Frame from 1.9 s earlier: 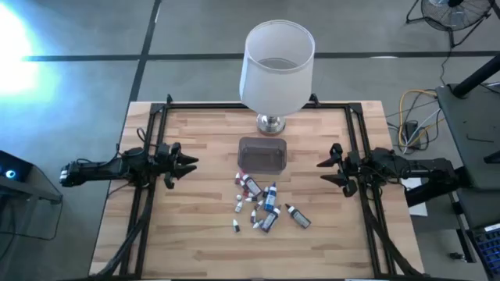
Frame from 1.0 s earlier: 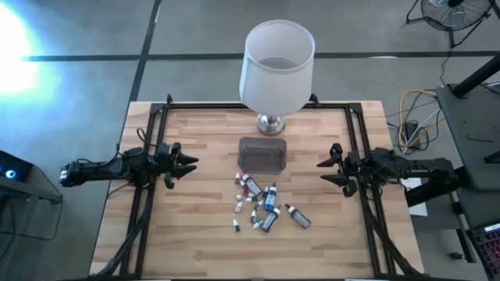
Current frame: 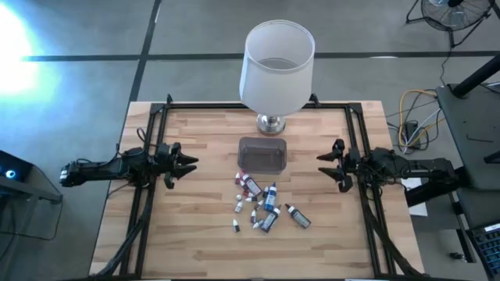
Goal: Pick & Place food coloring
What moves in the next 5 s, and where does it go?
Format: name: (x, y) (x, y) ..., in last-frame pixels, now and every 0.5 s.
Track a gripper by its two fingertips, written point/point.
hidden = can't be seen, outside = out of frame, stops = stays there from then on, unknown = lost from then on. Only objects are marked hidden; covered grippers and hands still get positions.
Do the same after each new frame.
robot's right gripper: (318, 168)/(316, 159) (320, 160)/(317, 156) (316, 160)/(312, 158) (302, 196)/(304, 195) (292, 204)/(296, 200) (291, 214)/(297, 208) (287, 209)/(294, 203) (286, 214)/(296, 204) (289, 214)/(297, 205) (289, 212)/(296, 204) (291, 210)/(297, 205)

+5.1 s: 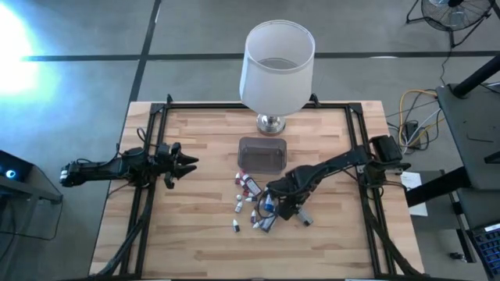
black-tipped food coloring bottle: (302, 215) (306, 209) (310, 195) hidden hidden (306, 185) hidden (298, 160) hidden hidden hidden
robot's right gripper: (292, 210)/(297, 204) (292, 205)/(293, 203) (305, 184)/(306, 183) (298, 194)/(297, 181) (297, 193)/(292, 184) (295, 194)/(293, 190) (279, 182)/(280, 177) (295, 157)/(298, 155) (301, 154)/(305, 153) (296, 157)/(304, 154) (302, 159)/(311, 157)

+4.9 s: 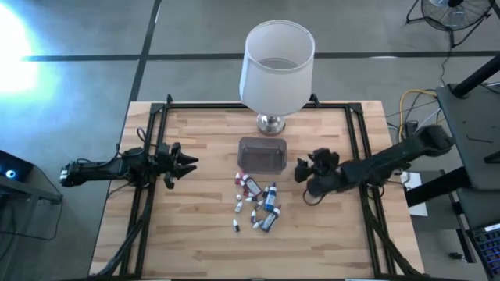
robot's right gripper: (298, 158)/(307, 155) (300, 166)/(308, 164) (298, 164)/(307, 159) (301, 167)/(309, 161) (298, 167)/(306, 161) (299, 166)/(305, 160) (298, 164)/(304, 159) (302, 163)/(305, 160) (288, 146)/(291, 142) (276, 150)/(277, 145) (273, 151)/(275, 145)

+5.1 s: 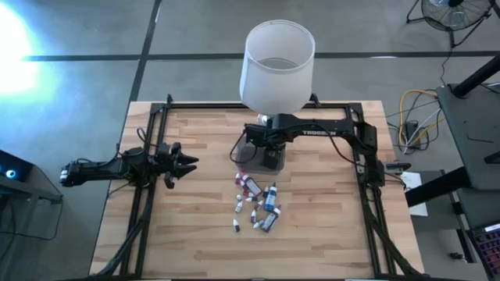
table lamp with white shade: (277, 74) (277, 74) (292, 86) (272, 79) (277, 78) (281, 78) stops
robot's right gripper: (273, 152)/(276, 144) (278, 146)/(282, 137) (291, 180)/(291, 171) (287, 176)/(288, 166) (288, 180)/(289, 171) (293, 216)/(287, 209) (284, 216)/(278, 209) (284, 216)/(276, 207) (282, 215)/(275, 208) (278, 217)/(273, 211) (277, 218)/(270, 212)

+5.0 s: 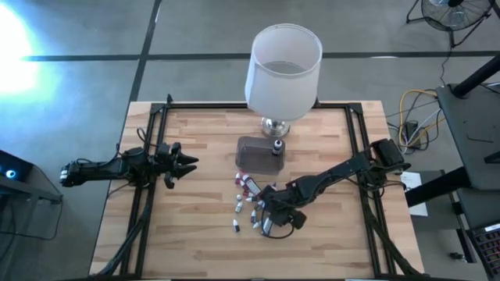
purple food coloring bottle: (270, 222) (270, 223) (270, 223) hidden (312, 196) (331, 211) (344, 212) (347, 210) (348, 210) hidden hidden
robot's right gripper: (277, 218)/(270, 212) (280, 218)/(273, 213) (278, 218)/(273, 214) (292, 203)/(289, 199) (326, 197)/(327, 192) (337, 218)/(341, 214) (348, 216)/(353, 211) (342, 214)/(347, 208) (326, 196)/(331, 188) (342, 200)/(353, 199) (349, 213)/(360, 211)

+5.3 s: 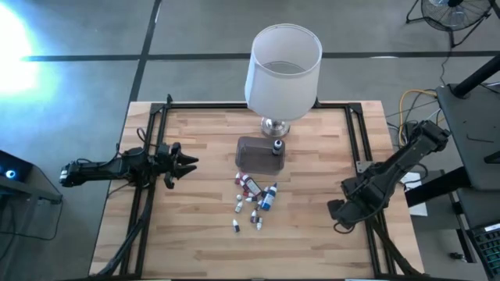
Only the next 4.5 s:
robot's right gripper: (346, 211)/(359, 209) (345, 210)/(357, 207) (346, 210)/(356, 208) (347, 210)/(354, 208) (336, 201)/(340, 199) (301, 172)/(304, 167) (282, 160)/(283, 155) (278, 165)/(278, 160) (276, 167)/(277, 161) (281, 168)/(282, 159)

